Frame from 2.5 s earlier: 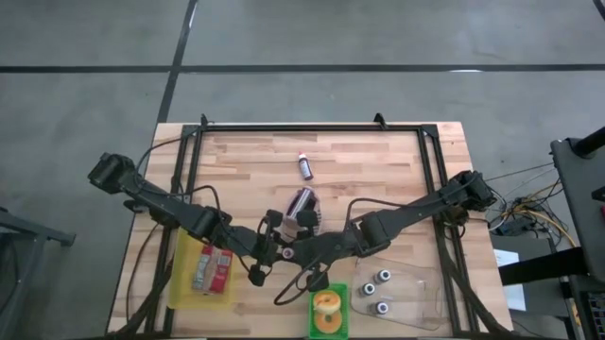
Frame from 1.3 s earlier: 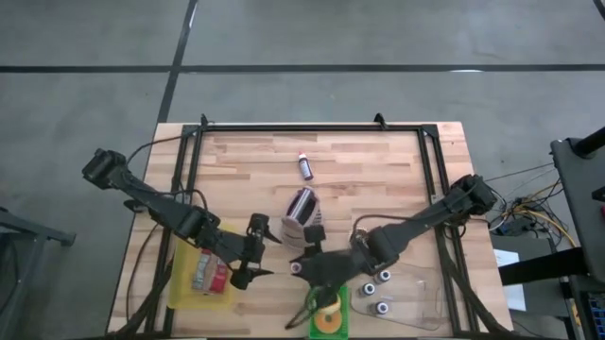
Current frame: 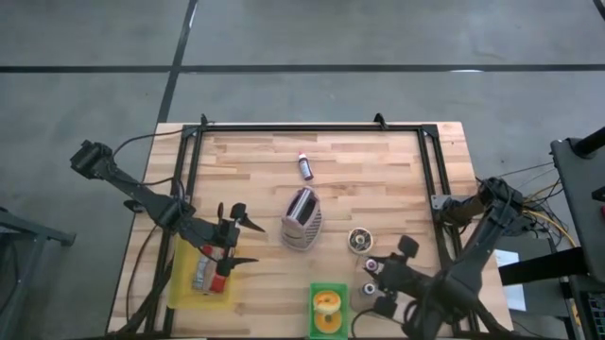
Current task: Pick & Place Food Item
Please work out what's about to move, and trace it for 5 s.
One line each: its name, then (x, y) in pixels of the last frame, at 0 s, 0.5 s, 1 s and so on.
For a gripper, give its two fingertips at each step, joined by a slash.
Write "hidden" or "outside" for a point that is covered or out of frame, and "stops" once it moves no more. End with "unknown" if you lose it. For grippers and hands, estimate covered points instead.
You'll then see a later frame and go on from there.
small dark bottle with red cap: (372, 265) (379, 268) (376, 269) (373, 269) (372, 270) (371, 270) (370, 270) (370, 270) (370, 270) (367, 275) (365, 278)

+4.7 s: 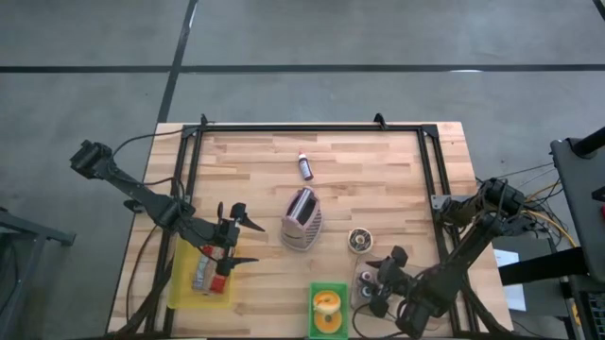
robot's left gripper: (265, 231)/(259, 260) (265, 232)/(258, 260) (265, 232)/(258, 261) (265, 231)/(259, 259) (266, 220)/(264, 249) (267, 217)/(265, 246) (265, 214)/(265, 242) (265, 214)/(265, 242) (265, 214)/(265, 242) (265, 214)/(265, 243) (264, 209)/(264, 238)
robot's right gripper: (359, 277)/(366, 263) (357, 274)/(364, 259) (356, 268)/(363, 253) (358, 249)/(367, 235) (359, 240)/(367, 226) (367, 221)/(374, 206) (365, 218)/(370, 203) (360, 237)/(362, 223) (359, 233)/(360, 220) (365, 232)/(367, 220) (364, 233)/(365, 221)

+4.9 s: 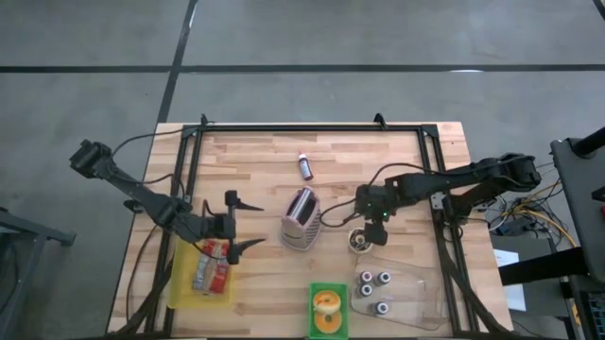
round toy cake with chocolate topping: (359, 240) (359, 240) (359, 240) (359, 240) (355, 225) (352, 213) (352, 214) (346, 237) (338, 265) (332, 287) (328, 300)
robot's right gripper: (364, 233)/(365, 221) (362, 235)/(364, 223) (361, 236)/(362, 224) (361, 232)/(361, 232) (357, 219)/(357, 219) (355, 207)/(355, 207) (357, 202)/(357, 202) (351, 218)/(351, 218) (342, 252)/(342, 252) (335, 282)/(335, 282) (330, 293)/(330, 293)

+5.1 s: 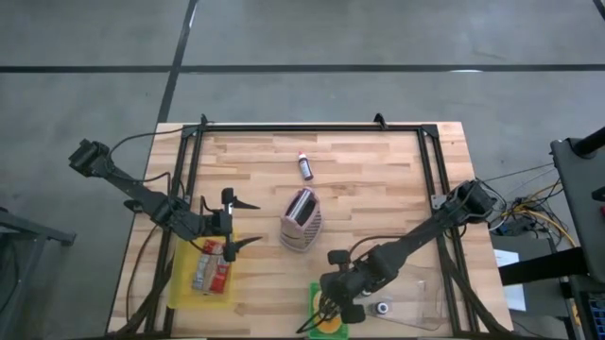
pink toy toaster: (301, 220) (301, 220) (301, 220) (304, 220) (311, 221) (317, 222) (330, 219) (343, 216) stops
robot's left gripper: (260, 208)/(262, 237) (261, 209)/(262, 237) (261, 208)/(263, 236) (275, 216)/(277, 227) (278, 216)/(278, 216) (292, 228)/(292, 228) (311, 225)/(311, 225) (314, 208)/(314, 208) (301, 183)/(298, 193) (298, 163)/(291, 178) (305, 165)/(297, 179)
robot's right gripper: (330, 293)/(330, 293) (327, 293)/(325, 285) (335, 265)/(335, 253) (338, 251)/(338, 246) (337, 251)/(337, 248) (337, 251)/(338, 248) (338, 251)/(338, 248) (341, 253)/(341, 250) (346, 260)/(346, 257) (351, 261)/(351, 258) (351, 262)/(352, 258)

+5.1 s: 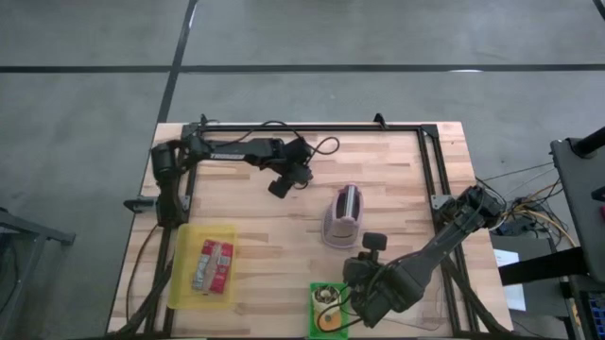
small dark bottle with red cap: hidden hidden hidden hidden (307, 156) (304, 150) (297, 166) (295, 193) (296, 216) (295, 231) (294, 234)
robot's left gripper: (302, 168)/(294, 182) (308, 166)/(299, 178) (306, 164)/(298, 176) (303, 162)/(297, 172) (299, 161)/(297, 163) (301, 144)/(300, 147) (296, 159)/(295, 163) (295, 190)/(294, 194) (295, 210)/(294, 213) (293, 228)/(292, 231) (295, 228)/(293, 231)
robot's right gripper: (352, 262)/(352, 258) (353, 262)/(354, 259) (354, 261)/(355, 258) (353, 261)/(354, 258) (353, 261)/(354, 258) (351, 258)/(352, 255) (346, 255)/(347, 252) (336, 257)/(339, 251) (322, 260)/(328, 241) (309, 257)/(315, 239) (300, 255)/(305, 237)

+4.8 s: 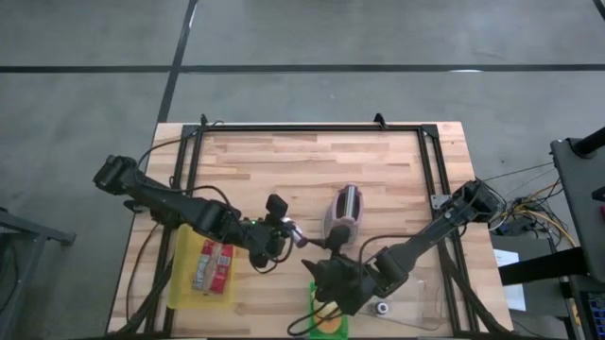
small dark bottle with red cap: (294, 233) (294, 235) (295, 235) (295, 235) (296, 235) (296, 236) (296, 238) (296, 240) (302, 223) (313, 234) (306, 243)
robot's left gripper: (295, 228)/(293, 231) (294, 230)/(293, 233) (296, 229)/(294, 233) (296, 230)/(295, 234) (296, 230)/(295, 233) (296, 231)/(295, 234) (297, 234)/(295, 237) (298, 237)/(293, 247) (282, 224)/(278, 237) (271, 220)/(269, 234) (276, 230)/(274, 244)
robot's right gripper: (302, 258)/(307, 239) (299, 250)/(303, 232) (298, 250)/(302, 233) (299, 248)/(302, 233) (299, 245)/(301, 234) (298, 243)/(300, 235) (297, 242)/(300, 233) (297, 242)/(299, 234) (302, 233)/(305, 225) (316, 245)/(320, 237) (313, 254)/(316, 244)

